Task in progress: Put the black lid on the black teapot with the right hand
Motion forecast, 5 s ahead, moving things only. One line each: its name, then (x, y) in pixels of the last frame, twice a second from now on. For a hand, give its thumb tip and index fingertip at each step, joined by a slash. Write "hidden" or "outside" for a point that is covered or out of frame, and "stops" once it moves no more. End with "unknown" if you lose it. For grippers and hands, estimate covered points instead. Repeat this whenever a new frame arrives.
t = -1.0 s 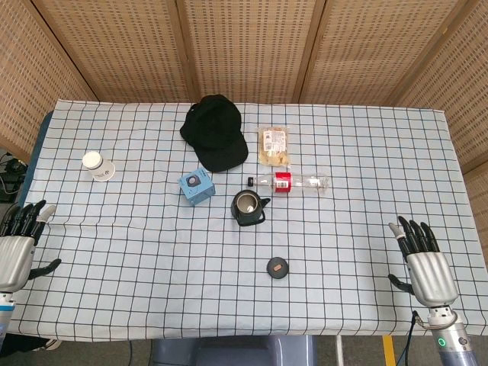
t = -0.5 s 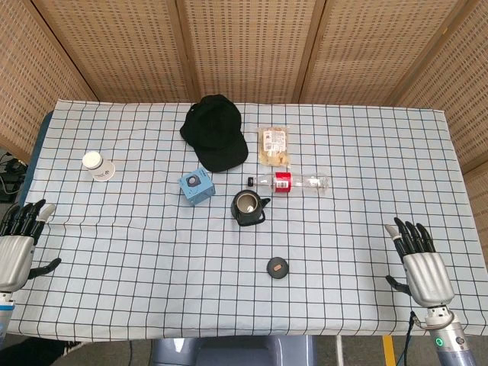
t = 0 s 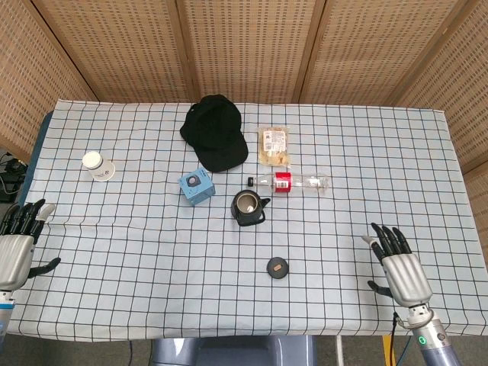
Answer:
black round teapot lid: (278, 268) (278, 268) (278, 268) (278, 268) (278, 268) (277, 270) (276, 257) (268, 232) (254, 214) (245, 202) (245, 201)
left hand: (59, 259)/(54, 206) (61, 261)/(56, 207) (62, 260)/(57, 206) (62, 260)/(57, 205) (62, 260)/(57, 206) (63, 260)/(58, 206) (63, 260)/(58, 205) (62, 257)/(56, 203) (61, 253)/(56, 200) (63, 250)/(57, 198) (63, 250)/(58, 197)
right hand: (369, 282)/(363, 237) (325, 280)/(314, 243) (299, 278)/(289, 247) (286, 280)/(275, 250) (285, 281)/(275, 252) (283, 281)/(274, 253) (282, 267)/(273, 240) (275, 243)/(265, 214) (262, 226)/(250, 196) (255, 214)/(242, 185) (254, 212)/(242, 183)

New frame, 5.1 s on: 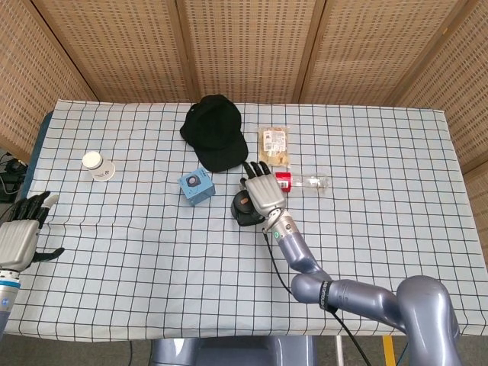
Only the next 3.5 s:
right hand: (254, 212)/(242, 184) (252, 212)/(236, 179) (254, 214)/(235, 179) (256, 220)/(240, 187) (257, 224)/(243, 196) (256, 224)/(243, 199) (260, 226)/(244, 200) (308, 233)/(296, 192)

